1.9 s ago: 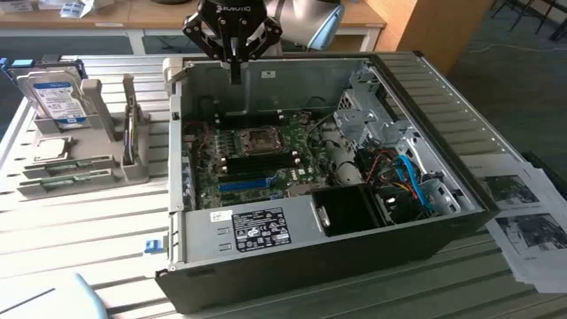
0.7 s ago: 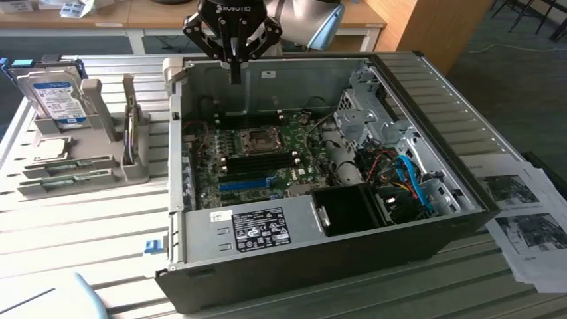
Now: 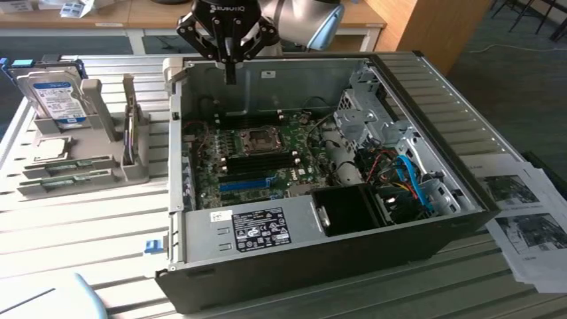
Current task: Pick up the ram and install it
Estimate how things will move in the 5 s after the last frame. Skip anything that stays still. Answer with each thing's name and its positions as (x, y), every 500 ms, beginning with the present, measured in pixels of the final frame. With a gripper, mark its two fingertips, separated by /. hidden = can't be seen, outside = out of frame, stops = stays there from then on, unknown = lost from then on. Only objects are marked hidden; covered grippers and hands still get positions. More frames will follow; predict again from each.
black Robotiq gripper: (229, 83)/(234, 83) (223, 84)/(228, 84) (215, 84)/(221, 84) (206, 85)/(212, 85) (197, 85)/(203, 85) (188, 85)/(193, 85) (177, 86)/(183, 86) (166, 86)/(172, 86) (155, 87)/(161, 87) (144, 88)/(150, 88) (132, 88)/(138, 88)

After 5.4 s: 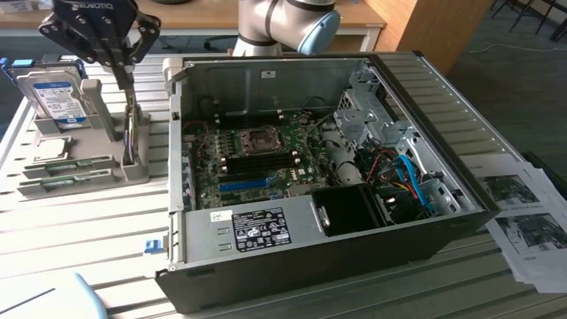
black Robotiq gripper: (122, 89)/(128, 89) (111, 89)/(117, 89) (100, 90)/(106, 89) (88, 90)/(94, 89) (76, 91)/(82, 90) (63, 92)/(70, 91) (51, 92)/(58, 91) (42, 93)/(49, 92) (33, 93)/(40, 92) (23, 93)/(30, 93) (17, 93)/(23, 93)

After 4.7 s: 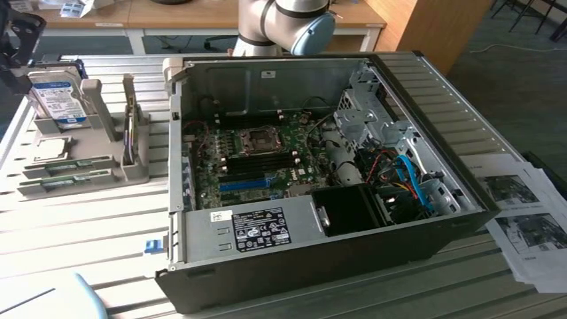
black Robotiq gripper: (20, 93)/(26, 93) (15, 93)/(21, 93) (10, 94)/(16, 93) (8, 94)/(14, 93) (9, 92)/(15, 92) (11, 90)/(17, 89) (13, 87)/(19, 86) (15, 85)/(21, 84) (17, 81)/(23, 80) (19, 78)/(26, 77) (22, 74)/(28, 73)

